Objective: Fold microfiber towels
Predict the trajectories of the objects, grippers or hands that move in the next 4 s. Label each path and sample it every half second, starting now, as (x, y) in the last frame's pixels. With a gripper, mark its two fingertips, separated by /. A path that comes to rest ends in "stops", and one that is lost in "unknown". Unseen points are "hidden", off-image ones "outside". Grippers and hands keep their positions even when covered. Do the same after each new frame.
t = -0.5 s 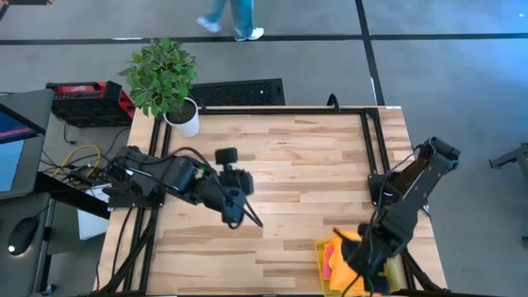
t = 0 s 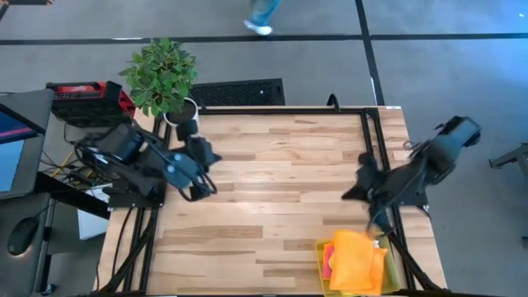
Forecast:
robot's left gripper: (223, 159)/(223, 159) (210, 150)/(210, 150) (201, 152)/(201, 152) (200, 159)/(200, 159) (204, 165)/(204, 165) stops
robot's right gripper: (343, 201)/(343, 200) (362, 173)/(362, 173) (372, 163)/(372, 163) (355, 175)/(355, 175) (339, 190)/(339, 190) stops

